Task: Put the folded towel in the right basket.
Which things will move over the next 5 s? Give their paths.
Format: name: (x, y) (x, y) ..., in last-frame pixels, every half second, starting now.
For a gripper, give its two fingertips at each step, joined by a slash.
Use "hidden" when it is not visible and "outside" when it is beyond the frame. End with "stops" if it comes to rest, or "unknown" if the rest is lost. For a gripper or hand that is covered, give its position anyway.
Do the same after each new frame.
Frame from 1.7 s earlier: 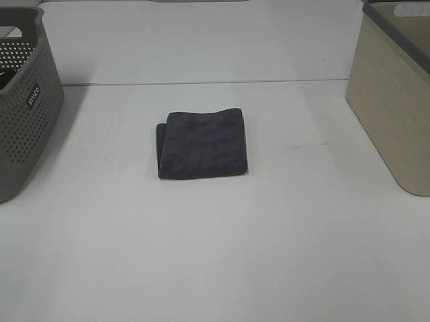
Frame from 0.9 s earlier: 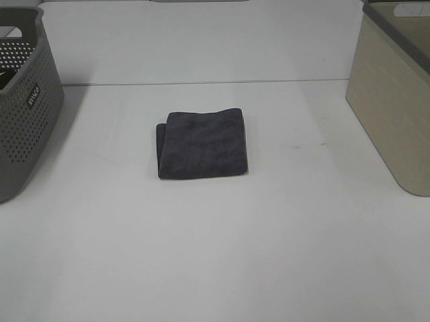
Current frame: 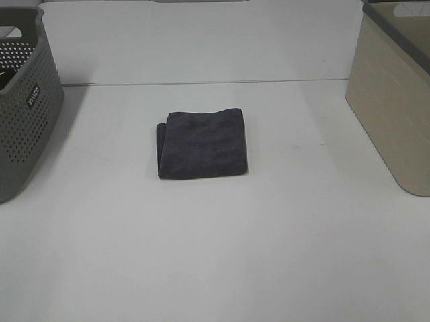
black robot gripper: outside outside outside outside outside outside outside (289, 59)/(335, 61) (246, 121)/(284, 129) (232, 127)/(265, 136) (218, 133)/(246, 142)

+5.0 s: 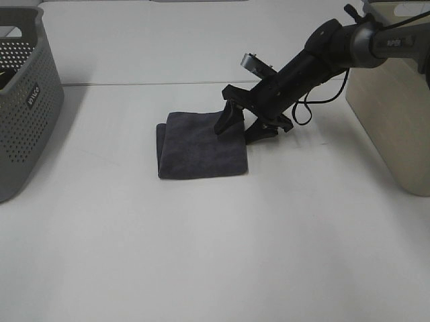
folded dark grey towel: (202, 144) (233, 107) (265, 70) (302, 33) (411, 9) (425, 37) hidden hidden hidden hidden hidden

